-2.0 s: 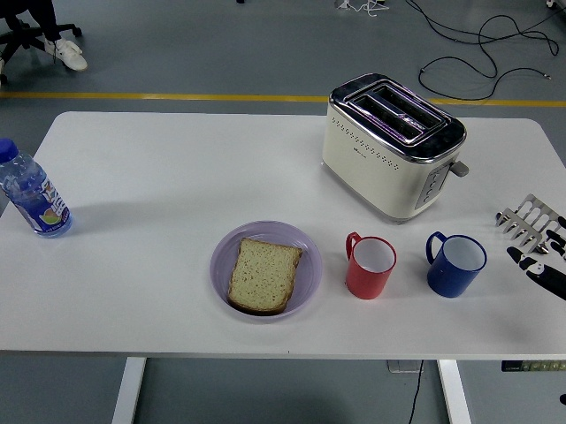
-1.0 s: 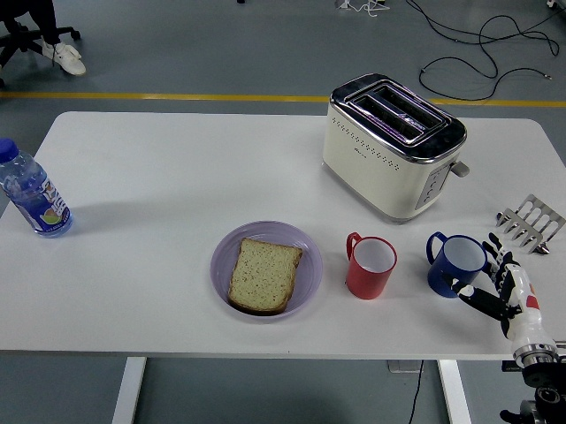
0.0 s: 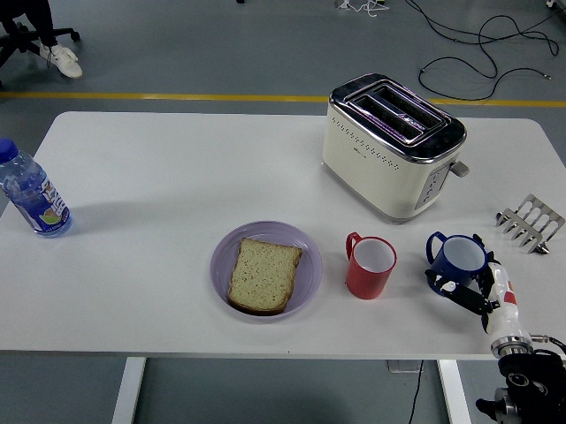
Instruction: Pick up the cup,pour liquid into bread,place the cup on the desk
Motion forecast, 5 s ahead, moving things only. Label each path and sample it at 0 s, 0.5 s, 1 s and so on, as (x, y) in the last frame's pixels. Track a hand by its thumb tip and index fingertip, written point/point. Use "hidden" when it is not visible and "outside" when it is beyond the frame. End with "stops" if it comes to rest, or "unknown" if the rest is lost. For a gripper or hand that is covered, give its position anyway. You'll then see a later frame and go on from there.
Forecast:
blue mug: (456, 265) (454, 264) (454, 263) (457, 263) (463, 251) (463, 221) (422, 180) (362, 174) (318, 173) (295, 175) (285, 184)
five-fingered robot hand: (427, 272)/(475, 236) (426, 268)/(474, 234) (428, 265)/(477, 233) (432, 263)/(475, 240) (440, 250)/(478, 233) (437, 224)/(479, 202) (394, 193)/(435, 154) (339, 195)/(369, 144) (298, 202)/(315, 148) (286, 205)/(284, 155) (286, 209)/(269, 166)

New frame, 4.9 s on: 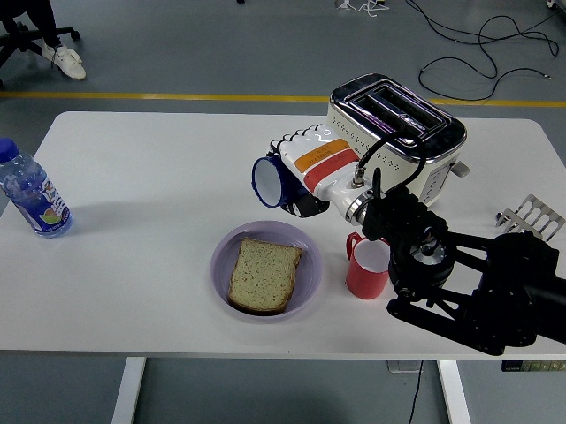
blue mug: (283, 181) (294, 196) (287, 201) (303, 165) (355, 144) (432, 166) (485, 178) (494, 216) (503, 245) (484, 254) (467, 263)
five-fingered robot hand: (283, 207)/(268, 162) (300, 217)/(272, 185) (294, 222)/(264, 190) (295, 195)/(292, 144) (329, 164)/(363, 110) (407, 174)/(450, 139) (456, 185)/(501, 158) (466, 222)/(512, 198) (475, 248)/(519, 227) (457, 258)/(500, 236) (441, 267)/(483, 245)

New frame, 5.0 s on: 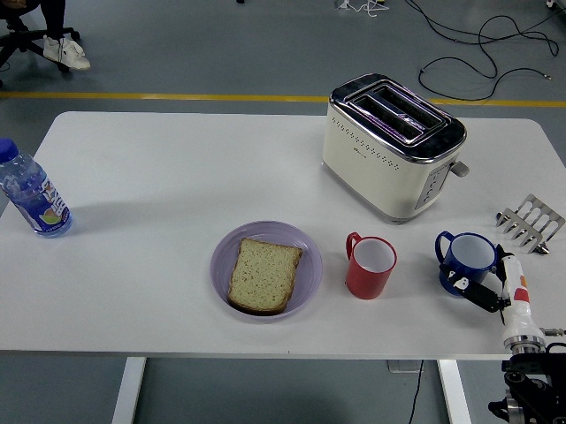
five-fingered robot hand: (441, 267)/(483, 245) (440, 269)/(483, 247) (436, 268)/(478, 245) (435, 269)/(476, 235) (441, 266)/(482, 225) (444, 246)/(492, 199) (463, 187)/(509, 139) (504, 163)/(533, 130) (526, 173)/(545, 157) (534, 179)/(551, 171) (542, 178)/(559, 171)

